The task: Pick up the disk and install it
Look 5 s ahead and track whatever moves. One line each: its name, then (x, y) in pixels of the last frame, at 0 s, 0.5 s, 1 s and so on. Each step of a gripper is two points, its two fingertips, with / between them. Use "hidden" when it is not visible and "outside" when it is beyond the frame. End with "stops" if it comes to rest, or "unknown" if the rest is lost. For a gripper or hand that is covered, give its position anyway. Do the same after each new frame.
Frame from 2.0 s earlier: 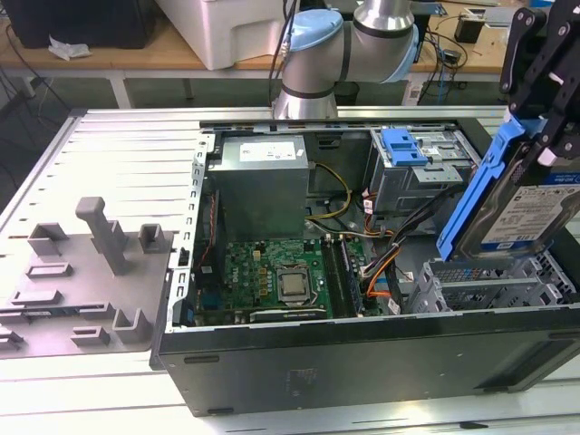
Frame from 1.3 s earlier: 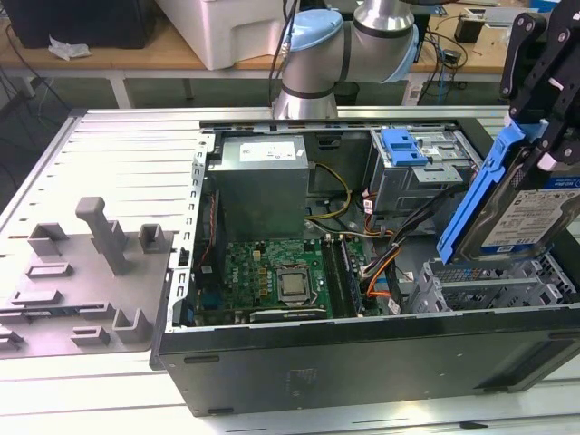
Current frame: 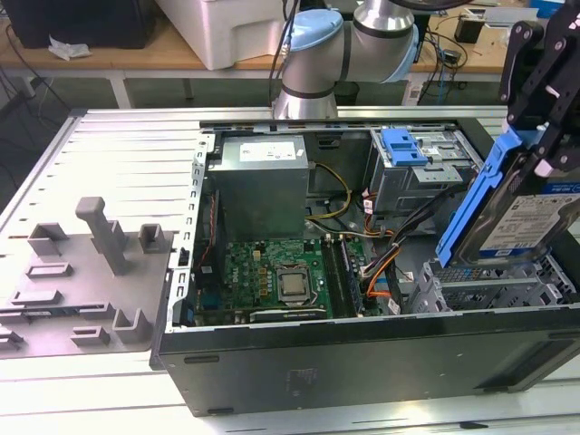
gripper: (503, 166)/(521, 188) (503, 168)/(520, 190) (503, 168)/(519, 191) (502, 169)/(519, 191) (501, 170)/(517, 193) (501, 171)/(517, 193) (500, 172)/(516, 194) (500, 173)/(516, 196) stops

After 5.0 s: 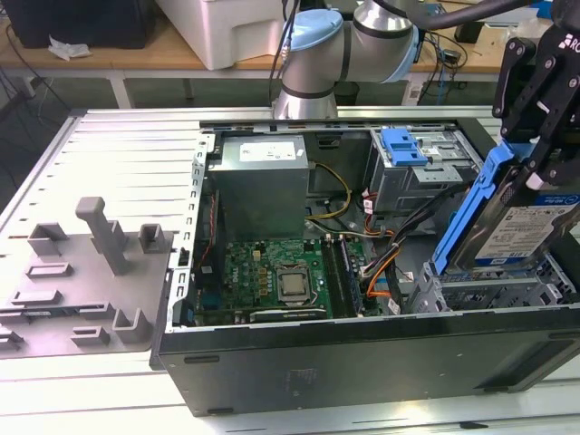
hard disk in blue caddy: (517, 210) (517, 211) (516, 213) (515, 214) (515, 215) (513, 216) (512, 218) (511, 220) (510, 222) (509, 224) (507, 226)
gripper: (498, 177)/(514, 200) (498, 178)/(514, 201) (497, 180)/(513, 202) (496, 181)/(512, 204) (495, 183)/(511, 205) (495, 184)/(510, 207) (493, 186)/(509, 208) (493, 188)/(508, 210) (491, 190)/(506, 212) (490, 192)/(505, 215) (489, 195)/(504, 218)

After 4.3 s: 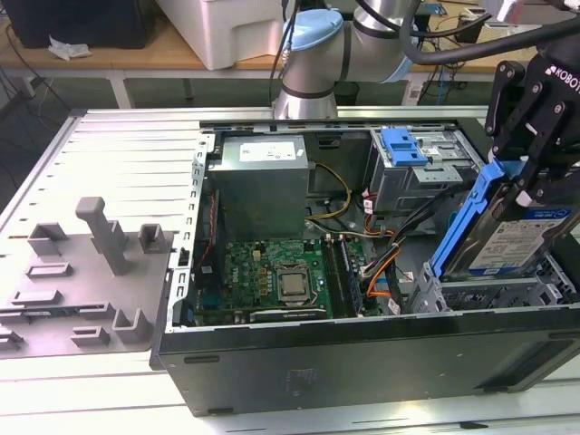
hard disk in blue caddy: (509, 223) (508, 225) (507, 228) (505, 230) (504, 232) (503, 235) (502, 237) (500, 240) (499, 242) stops
gripper: (491, 192)/(505, 214) (490, 194)/(504, 217) (489, 197)/(503, 219) (487, 199)/(502, 222) (486, 201)/(501, 223) (485, 203)/(499, 226) (484, 206)/(498, 228) (483, 207)/(497, 230) (481, 210)/(495, 232) stops

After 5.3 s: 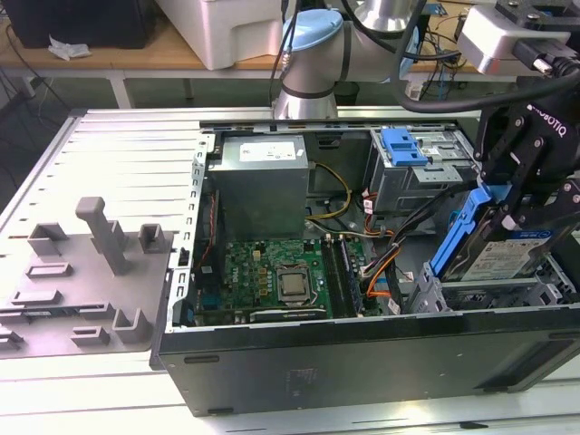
hard disk in blue caddy: (498, 245) (497, 246) (467, 297) (459, 309) stops
gripper: (480, 212)/(494, 235) (480, 212)/(493, 235) (478, 209)/(496, 238) (478, 209)/(496, 238) (478, 209)/(495, 238) (478, 209)/(495, 237) (479, 212)/(497, 239) (475, 198)/(494, 220) (479, 191)/(499, 211) (491, 181)/(511, 198) (502, 175)/(523, 191)

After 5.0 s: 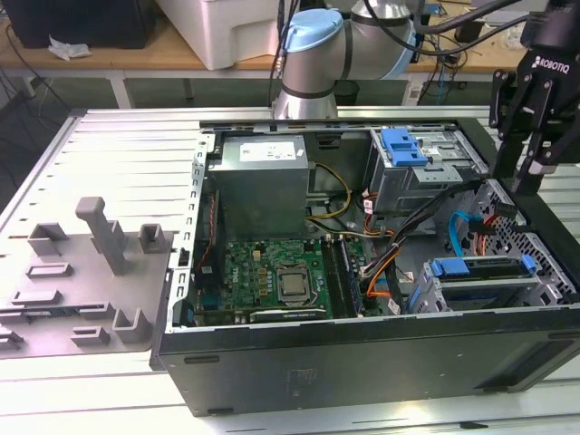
gripper: (502, 175)/(523, 191) (499, 165)/(519, 179) (504, 166)/(524, 179) stops

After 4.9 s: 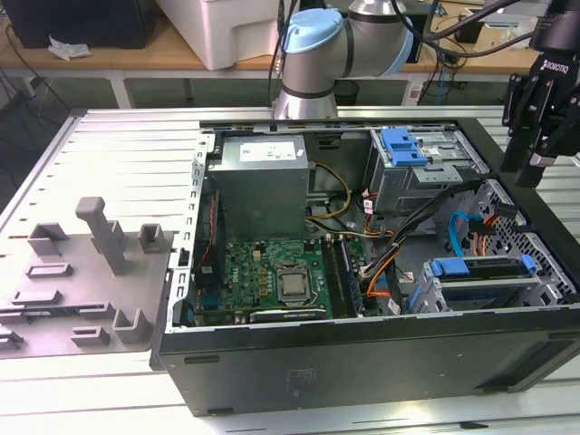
gripper: (511, 169)/(526, 182) (510, 170)/(524, 183) (510, 173)/(524, 185) (509, 174)/(523, 185) (508, 174)/(522, 184) (509, 177)/(520, 184) (512, 180)/(520, 185) (510, 185)/(518, 190) (508, 188)/(515, 193) (508, 191)/(515, 195) (508, 195)/(515, 198)

